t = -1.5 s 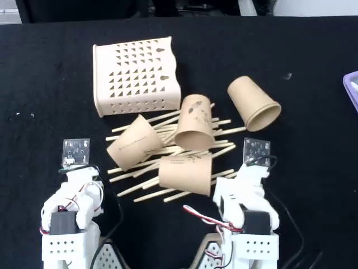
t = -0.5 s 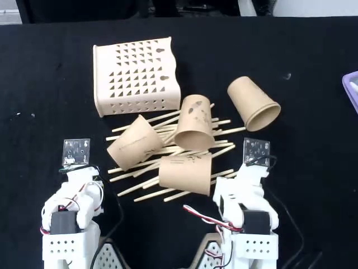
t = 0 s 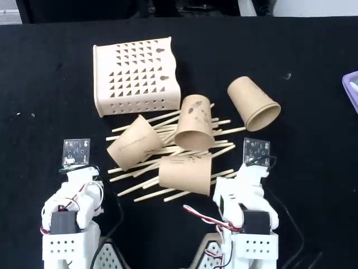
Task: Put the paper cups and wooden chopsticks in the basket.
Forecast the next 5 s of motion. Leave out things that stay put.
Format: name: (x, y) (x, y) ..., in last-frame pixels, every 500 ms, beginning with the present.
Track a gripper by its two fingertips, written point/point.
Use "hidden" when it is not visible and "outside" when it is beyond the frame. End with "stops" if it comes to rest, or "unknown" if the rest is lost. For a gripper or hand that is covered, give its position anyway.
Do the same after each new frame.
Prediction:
beige perforated basket: (136, 77) (136, 77) (136, 77) (136, 77) (136, 76) (135, 74) (135, 73) (128, 72) (100, 59) (68, 64) (68, 64)
left gripper: (83, 189)/(88, 189) (62, 166)/(73, 163) (41, 143)/(58, 137) (38, 114)/(57, 110) (79, 88)/(93, 91) (85, 93)/(98, 92) (84, 73)/(97, 69) (81, 84)/(91, 82) (58, 96)/(67, 93) (50, 108)/(61, 102) (6, 61)/(15, 54)
right gripper: (243, 189)/(249, 190) (265, 165)/(272, 166) (286, 141)/(294, 142) (300, 116)/(314, 115) (273, 95)/(300, 91) (225, 82)/(251, 80) (208, 81)/(233, 79) (204, 79)/(228, 77) (203, 80)/(228, 78) (205, 82)/(229, 81) (206, 98)/(230, 96)

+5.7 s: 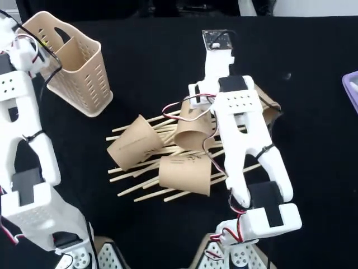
beige perforated basket: (68, 64) (101, 73) (146, 79) (155, 83) (162, 79) (172, 74) (180, 69) (179, 64) (167, 65) (162, 74) (161, 71)
left gripper: (36, 49)/(46, 43) (76, 49)/(87, 48) (130, 62)/(141, 63) (143, 66)/(154, 68) (146, 63)/(157, 65) (150, 59)/(159, 60) (151, 60)/(161, 62) (143, 76)/(152, 78) (124, 64)/(133, 65) (121, 64)/(129, 64) (119, 47)/(128, 47)
right gripper: (206, 98)/(230, 96) (208, 98)/(233, 96) (236, 73)/(262, 74) (218, 68)/(244, 65) (216, 72)/(241, 70) (221, 77)/(245, 77) (225, 80)/(248, 82) (224, 75)/(246, 77) (215, 75)/(238, 75) (209, 76)/(233, 76) (207, 57)/(231, 56)

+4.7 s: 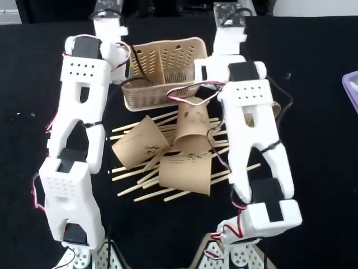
beige perforated basket: (163, 75) (160, 68) stops
left gripper: (125, 64)/(133, 66) (115, 35)/(125, 35) (74, 27)/(86, 26) (72, 78)/(83, 75) (70, 128)/(80, 123) (77, 134)/(85, 129) stops
right gripper: (209, 73)/(232, 73) (206, 46)/(230, 44) (246, 53)/(271, 52) (260, 85)/(284, 80) (274, 118)/(296, 108) (291, 104)/(312, 94) (300, 106)/(322, 94) (280, 115)/(303, 101) (269, 118)/(294, 106) (278, 114)/(306, 106) (273, 116)/(307, 100)

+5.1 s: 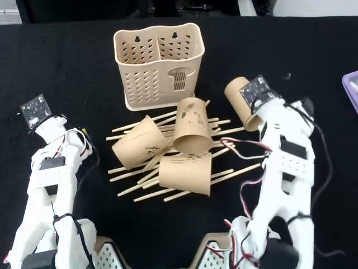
nested brown paper cups: (251, 104) (249, 105) (257, 110) (262, 117) (256, 67) (176, 35) (176, 29) (179, 37) (179, 50) stops
right gripper: (271, 117)/(307, 99) (261, 114)/(285, 91) (274, 113)/(284, 106) (279, 118)/(284, 118) (279, 65)/(284, 66) (201, 24)/(206, 22) (199, 27)/(204, 27) (200, 34)/(205, 33) (198, 34)/(214, 33) (210, 35)/(229, 34) (226, 90)/(247, 82)

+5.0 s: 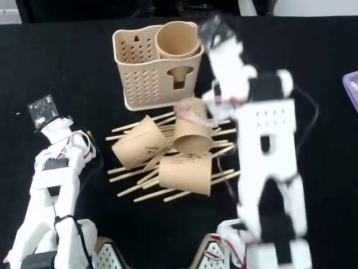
brown paper cup: (192, 126) (192, 126) (197, 115) (202, 104) (207, 92) (202, 43) (182, 21) (168, 21) (165, 28) (173, 37) (177, 46)
right gripper: (226, 90)/(247, 82) (205, 142)/(222, 129) (214, 125)/(227, 115) (222, 108)/(232, 102) (231, 91)/(237, 89) (224, 36)/(231, 34) (204, 13)/(210, 12) (190, 12)/(195, 11) (184, 21)/(190, 20) (184, 24)/(199, 21) (214, 33)/(233, 32)

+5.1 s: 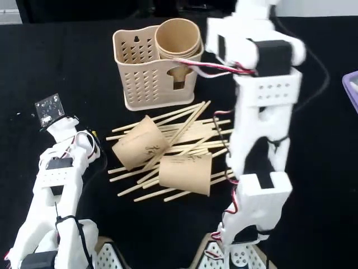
brown paper cup: (186, 174) (186, 174) (186, 174) (186, 174) (186, 174) (183, 169) (183, 168) (188, 185) (195, 208) (195, 210) (198, 217)
right gripper: (221, 35)/(241, 35) (259, 82)/(281, 83) (213, 150)/(232, 141) (205, 166)/(223, 155) (205, 168)/(223, 157) (199, 172)/(218, 160) (203, 167)/(222, 156) (209, 167)/(228, 157) (210, 174)/(229, 164) (204, 188)/(222, 180) (202, 191)/(221, 183)

